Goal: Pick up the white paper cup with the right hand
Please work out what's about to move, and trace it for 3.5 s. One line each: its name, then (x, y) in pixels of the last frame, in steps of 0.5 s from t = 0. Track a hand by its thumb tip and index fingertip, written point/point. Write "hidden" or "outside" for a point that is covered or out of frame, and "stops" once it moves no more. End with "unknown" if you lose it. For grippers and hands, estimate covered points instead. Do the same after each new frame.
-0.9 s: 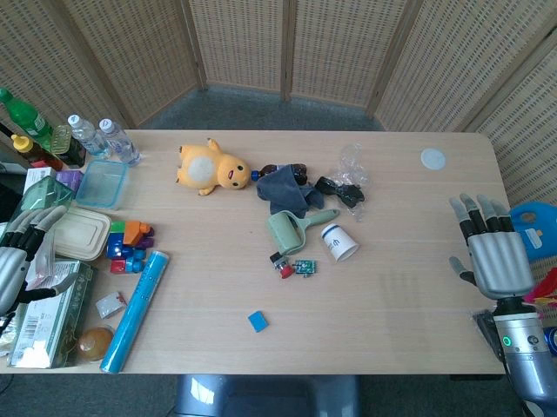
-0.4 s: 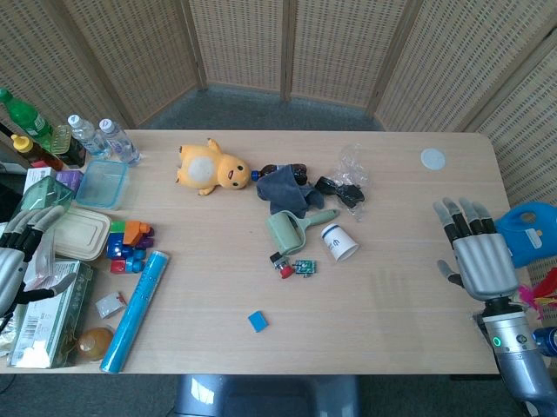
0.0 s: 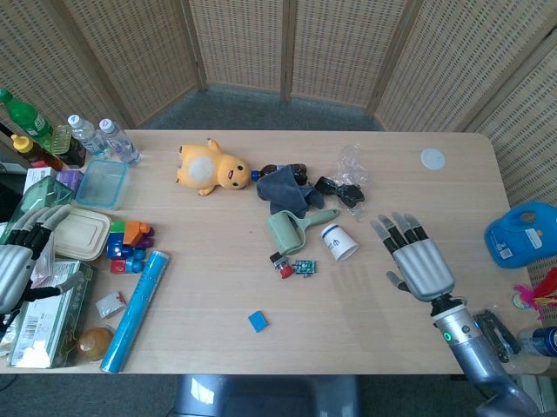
white paper cup: (339, 242) (339, 242) (339, 242) (339, 242) (338, 244) (342, 247) (351, 240) (360, 228)
left robot hand: (81, 274)/(70, 207) (73, 275)/(62, 208) (70, 274)/(58, 207) (66, 274)/(52, 207) stops
right robot hand: (389, 274)/(372, 222) (348, 271)/(327, 228) (341, 267)/(319, 226) (339, 263)/(318, 223) (338, 261)/(320, 231) (342, 262)/(325, 236) (352, 256)/(337, 228) (363, 244)/(348, 215)

